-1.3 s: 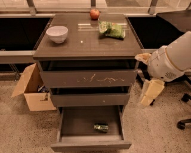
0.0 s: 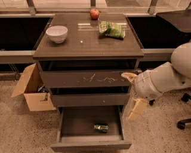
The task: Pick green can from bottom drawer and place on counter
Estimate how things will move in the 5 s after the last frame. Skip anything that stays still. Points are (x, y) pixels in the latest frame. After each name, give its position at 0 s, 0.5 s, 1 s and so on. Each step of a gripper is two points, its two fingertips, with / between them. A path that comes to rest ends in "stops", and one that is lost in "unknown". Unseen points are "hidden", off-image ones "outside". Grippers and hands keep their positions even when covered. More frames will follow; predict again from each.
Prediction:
robot gripper with yellow fingers: (121, 75)/(130, 119) (115, 87)/(120, 128) (112, 92)/(116, 131) (113, 94)/(116, 131) (112, 97)/(116, 131) (111, 100)/(115, 131) (110, 102)/(114, 132) (108, 108)/(113, 135) (105, 112)/(111, 138) (104, 114)/(108, 139) (103, 114)/(108, 139)

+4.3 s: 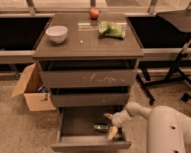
robot gripper with yellow fingers: (104, 114)/(109, 140) (103, 114)/(108, 139) (102, 114)/(107, 138) (102, 113)/(105, 136) (100, 113)/(104, 136) (99, 115)/(101, 134) (97, 121)/(98, 130) (96, 121)/(97, 130) (96, 121)/(97, 130) (97, 121)/(99, 130) (100, 120)/(103, 130)

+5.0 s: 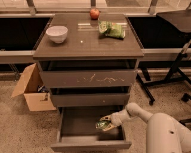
green can: (103, 125) (104, 123) (106, 119) (109, 113) (112, 108) (114, 103) (118, 93) (120, 83) (122, 78) (127, 67) (133, 55)
robot gripper with yellow fingers: (100, 120)/(103, 130) (100, 118)/(104, 129) (102, 114)/(106, 125) (105, 108)/(110, 119) (107, 102)/(112, 115) (109, 97)/(114, 110) (112, 87)/(118, 101) (113, 77)/(121, 92) (115, 71)/(122, 87) (120, 60)/(126, 76) (126, 48)/(131, 64)

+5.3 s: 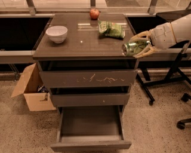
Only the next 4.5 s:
green can: (136, 48) (126, 39) (116, 30) (112, 31) (109, 32) (106, 35) (103, 38) (103, 40) stops
robot gripper with yellow fingers: (130, 40)/(134, 56) (121, 31)/(124, 47) (111, 22)/(114, 37) (108, 23)/(110, 38) (105, 25)/(107, 39) (102, 27)/(103, 40) (100, 30)/(99, 42) (99, 33)/(99, 44) (102, 29)/(102, 49) (104, 25)/(105, 52)

